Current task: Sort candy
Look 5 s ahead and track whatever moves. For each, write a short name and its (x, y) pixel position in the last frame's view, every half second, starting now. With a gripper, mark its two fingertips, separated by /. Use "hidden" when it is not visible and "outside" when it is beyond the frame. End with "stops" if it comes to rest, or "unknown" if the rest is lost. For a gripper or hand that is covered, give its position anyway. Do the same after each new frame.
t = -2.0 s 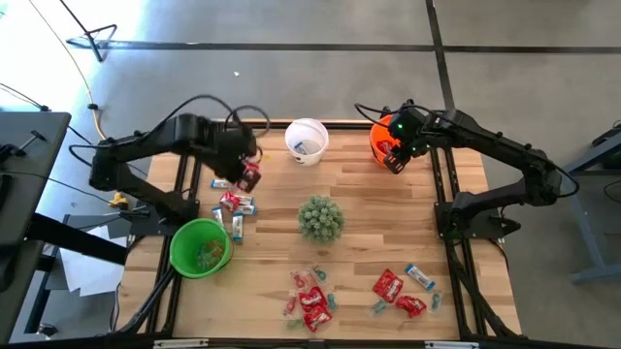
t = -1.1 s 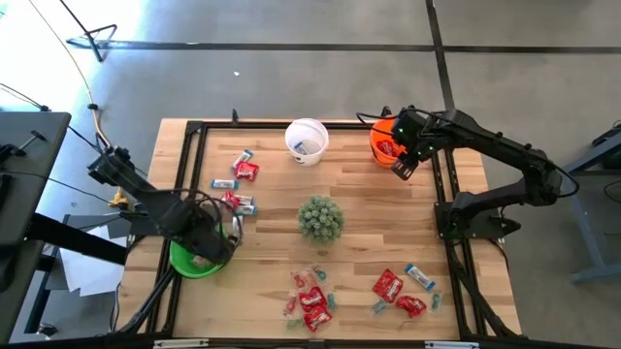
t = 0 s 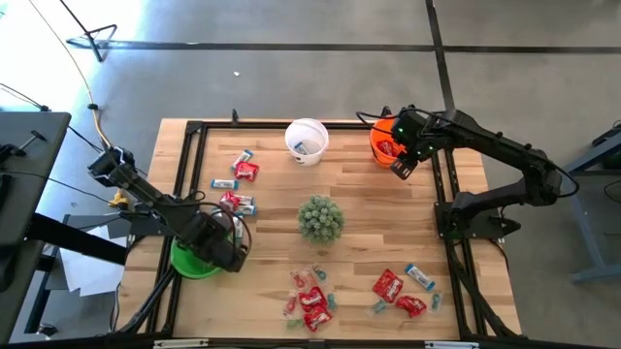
green bucket: (201, 249) (215, 264) (223, 268) (225, 245) (224, 236) (223, 230) (222, 232) (220, 236) (218, 245) (217, 277) (217, 293)
blue and white candy bar: (238, 226) (238, 226) (238, 226) (238, 224) (239, 217) stops
robot's left gripper: (216, 259)/(220, 261) (212, 289)/(217, 290) (206, 313)/(211, 314) (223, 303)/(227, 304) (232, 264)/(236, 265) (241, 252)/(244, 253) (212, 232)/(215, 233) (218, 244)/(220, 245) (215, 268)/(218, 269) (215, 304)/(218, 305) (214, 314)/(216, 314)

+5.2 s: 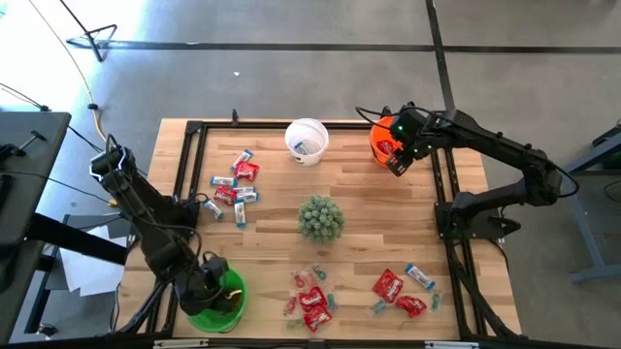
robot's left gripper: (223, 309)/(225, 310) (237, 253)/(239, 254) (242, 203)/(244, 206) (244, 185)/(246, 187) (236, 186)/(237, 188) (240, 184)/(242, 186) (245, 175)/(247, 177) (246, 160)/(248, 161) (240, 158)/(246, 163) (243, 161)/(251, 166) (244, 156)/(252, 161)
robot's right gripper: (397, 159)/(403, 153) (396, 159)/(403, 154) (396, 159)/(403, 154) (396, 159)/(403, 154) (396, 159)/(403, 154) (395, 153)/(402, 148) (392, 150)/(399, 144) (388, 142)/(394, 137) (388, 145)/(394, 139) stops

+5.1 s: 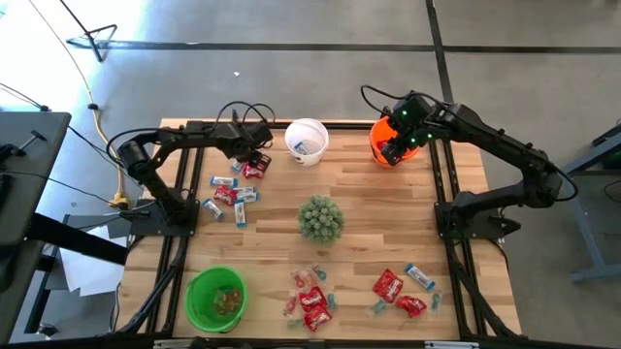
blue and white candy bar: (242, 159) (242, 159) (242, 159) (243, 159) (245, 160) (284, 132) (295, 126) (304, 123) (306, 133) (309, 142) (310, 146)
robot's left gripper: (243, 155)/(252, 160) (238, 155)/(247, 158) (237, 163)/(246, 166) (241, 166)/(244, 167) (245, 163)/(247, 163) (284, 134)/(286, 134) (296, 131)/(297, 131) (303, 123)/(307, 125) (303, 140)/(307, 142) (239, 178)/(243, 184) (233, 193)/(236, 199)

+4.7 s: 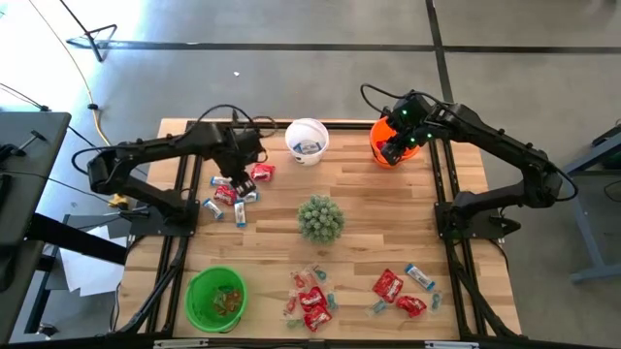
blue and white candy bar: (245, 198) (245, 198) (245, 198) (245, 198) (246, 198) (250, 196) (264, 185) hidden hidden (307, 146) (308, 148)
robot's left gripper: (238, 178)/(242, 184) (244, 191)/(247, 198) (244, 191)/(247, 198) (245, 193)/(247, 200) (243, 198)/(245, 205) (245, 200)/(245, 201) (271, 179)/(272, 180) (296, 127)/(297, 128) (301, 131)/(303, 133) (306, 130)/(310, 134) (279, 172)/(281, 177)

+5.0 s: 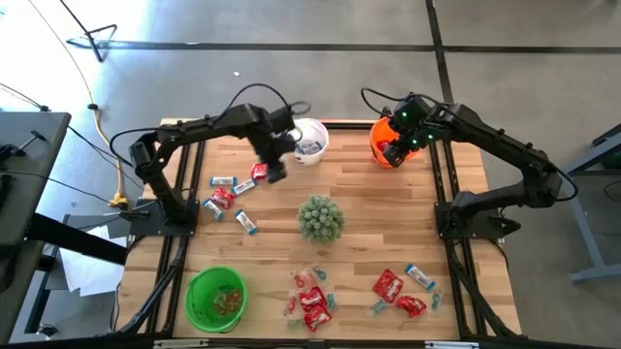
robot's left gripper: (279, 172)/(281, 177) (242, 181)/(244, 187) (242, 181)/(245, 187) (244, 181)/(247, 187) (243, 185)/(247, 188) (253, 181)/(253, 182) (293, 137)/(295, 138) (308, 117)/(310, 118) stops

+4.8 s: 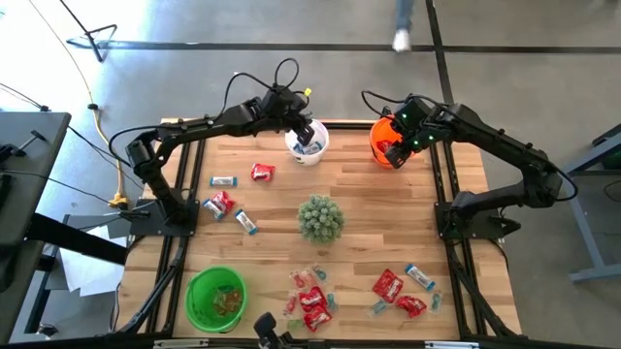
robot's left gripper: (309, 119)/(310, 120) (305, 118)/(307, 120) (306, 119)/(310, 122) (296, 136)/(300, 140) (252, 171)/(256, 175) (246, 204)/(252, 206) (247, 226)/(253, 226) (243, 227)/(248, 226) (245, 225)/(250, 224) (248, 223)/(248, 223) (265, 210)/(265, 210)

